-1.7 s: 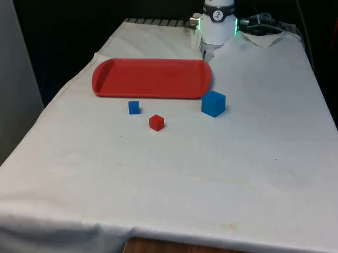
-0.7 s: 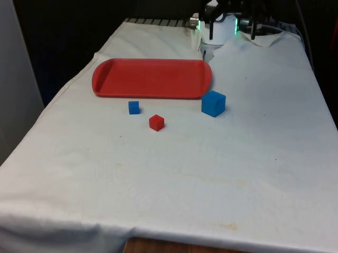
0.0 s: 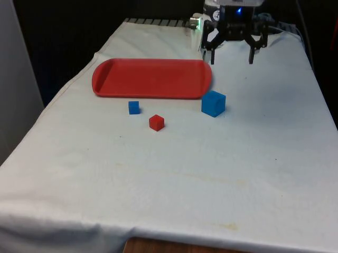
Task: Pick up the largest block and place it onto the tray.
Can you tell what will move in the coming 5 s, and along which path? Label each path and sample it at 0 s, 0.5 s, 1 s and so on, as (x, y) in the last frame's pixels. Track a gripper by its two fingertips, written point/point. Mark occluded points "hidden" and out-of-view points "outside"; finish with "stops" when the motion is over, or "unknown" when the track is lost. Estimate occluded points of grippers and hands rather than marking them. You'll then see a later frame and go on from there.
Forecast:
large blue cube: (213, 103) (213, 103) (213, 103) (213, 103) (213, 103) (213, 103) (213, 103) (214, 100) (214, 93) (214, 85) (216, 71)
robot gripper: (212, 64)/(251, 63) (210, 72)/(248, 74) (209, 81)/(245, 84) (205, 88)/(240, 92) (199, 91)/(233, 98) (196, 94)/(229, 102) (196, 98)/(226, 105) (198, 99)/(224, 105) (200, 92)/(223, 98) (203, 85)/(223, 91) (204, 72)/(224, 76)

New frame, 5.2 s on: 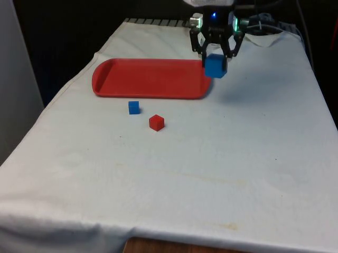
large blue cube: (216, 65) (205, 53) (192, 52) (178, 53) (164, 57) (153, 61) (151, 66) (152, 69) (152, 72) stops
robot gripper: (204, 67)/(224, 70) (193, 54)/(213, 57) (180, 52)/(200, 55) (166, 53)/(186, 56) (152, 58)/(171, 60) (142, 63)/(160, 65) (141, 67)/(158, 69) (142, 69)/(159, 72) (139, 68)/(163, 70) (136, 66)/(164, 67) (134, 64)/(164, 65)

